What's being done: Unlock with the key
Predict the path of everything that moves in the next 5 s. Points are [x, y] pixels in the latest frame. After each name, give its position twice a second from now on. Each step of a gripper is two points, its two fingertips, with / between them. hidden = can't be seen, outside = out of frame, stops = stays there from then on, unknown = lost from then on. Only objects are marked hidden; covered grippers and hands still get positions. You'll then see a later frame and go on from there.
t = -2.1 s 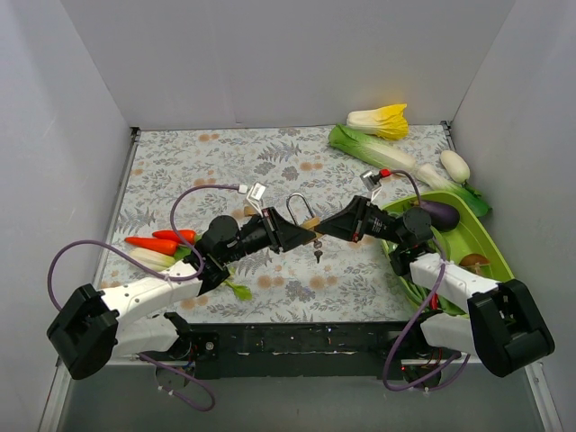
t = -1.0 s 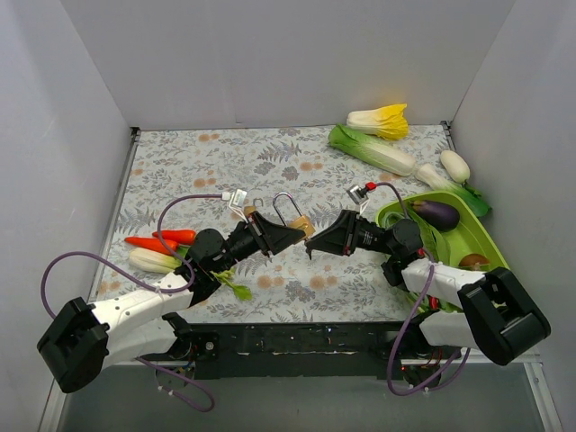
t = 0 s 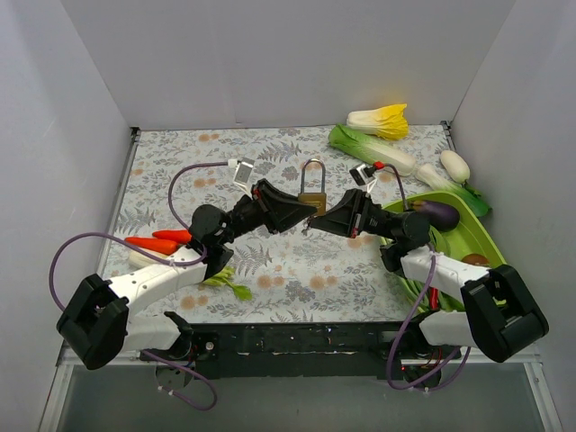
large brass padlock: [312, 190] [308, 193] [304, 196] [295, 201] [296, 209] [291, 207] [285, 208] [284, 207] [283, 204] stops
silver keys on ring: [308, 226] [305, 235] [306, 235] [309, 234] [308, 238] [305, 233] hidden hidden hidden hidden hidden
robot's left gripper: [317, 206]/[318, 209] [323, 215]/[324, 223] [321, 215]/[324, 227] [310, 209]/[315, 218] [313, 211]/[316, 212] [304, 209]/[308, 207] [298, 217]/[303, 214] [298, 216]/[303, 213] [297, 213]/[301, 210] [297, 210]/[301, 207] [300, 208]/[304, 206]
robot's right gripper: [308, 222]/[308, 222] [307, 227]/[307, 227] [307, 229]/[307, 229] [308, 231]/[308, 231] [307, 233]/[307, 233] [302, 229]/[313, 217] [288, 245]/[300, 232] [295, 233]/[302, 227] [297, 225]/[298, 224] stops

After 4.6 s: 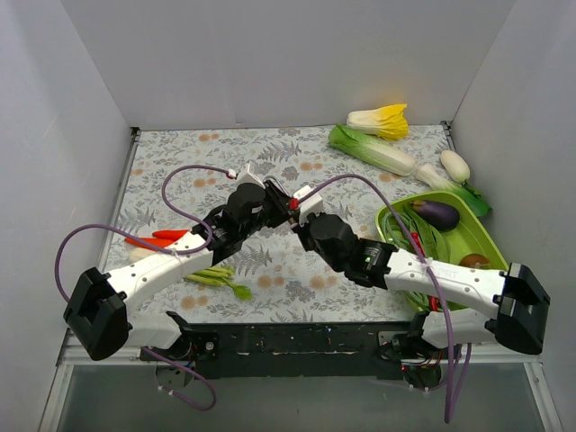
large brass padlock: [283, 201] [281, 201] [281, 207] [284, 227] [283, 231] [282, 229] [281, 229] [283, 229] [285, 227] stops
silver keys on ring: hidden hidden [286, 238] [282, 258] [282, 263] [281, 260] [279, 261] [281, 261] [283, 258] [285, 255] [286, 253]
robot's left gripper: [298, 206]/[302, 204] [301, 208]/[305, 206] [295, 217]/[298, 217] [298, 241]/[299, 244] [297, 247]/[298, 250] [295, 241]/[297, 243] [291, 236]/[294, 239] [289, 235]/[295, 243] [291, 238]/[293, 241] [290, 233]/[294, 235] [288, 231]/[292, 232]
robot's right gripper: [298, 220]/[298, 220] [297, 226]/[300, 223] [314, 220]/[322, 209] [304, 222]/[307, 212] [287, 220]/[288, 217] [287, 211]/[287, 211] [285, 209]/[285, 209] [287, 211]/[287, 211] [290, 209]/[290, 209] [293, 205]/[293, 205] [295, 202]/[303, 199]

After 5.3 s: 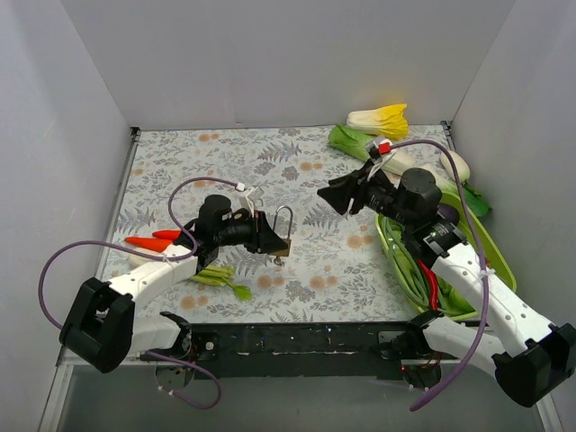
large brass padlock: [282, 233] [281, 228] [274, 228] [273, 228] [277, 227] [287, 232] [291, 242] [294, 244] [296, 243] [297, 229] [297, 215]
silver keys on ring: [278, 262] [272, 263] [268, 257] [268, 257] [272, 257] [277, 261] [281, 270] [286, 270] [291, 268] [290, 255] [290, 242]
robot's left gripper: [285, 244]/[288, 245] [283, 240]/[286, 242] [274, 238]/[279, 240] [275, 237]/[279, 239] [276, 237]/[280, 239] [289, 240]/[292, 243] [288, 253]/[291, 255] [292, 258]/[295, 259] [294, 252]/[299, 251] [283, 236]/[305, 234] [252, 199]/[279, 198]
robot's right gripper: [317, 191]/[327, 183] [303, 219]/[307, 212] [276, 215]/[283, 213] [264, 211]/[273, 209] [267, 210]/[267, 210] [290, 213]/[290, 213] [303, 228]/[303, 228] [312, 234]/[312, 234] [311, 228]/[311, 228] [309, 213]/[309, 213] [310, 199]/[310, 199]

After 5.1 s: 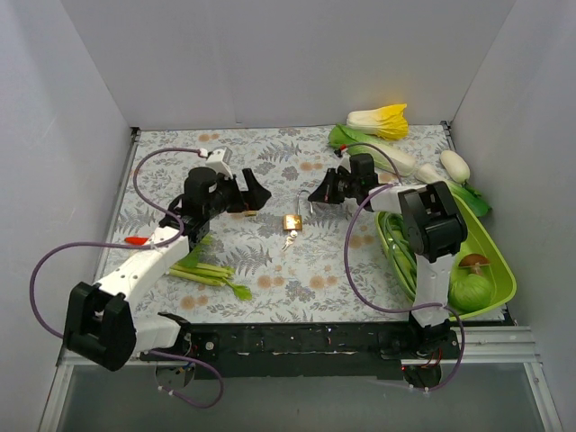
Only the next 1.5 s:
robot's left gripper: [244, 195]/[271, 193] [225, 193]/[253, 192] [207, 193]/[235, 190] [198, 192]/[228, 190]
robot's right gripper: [310, 198]/[310, 198] [312, 193]/[320, 194] [345, 184]/[358, 183] [372, 186]/[389, 183]

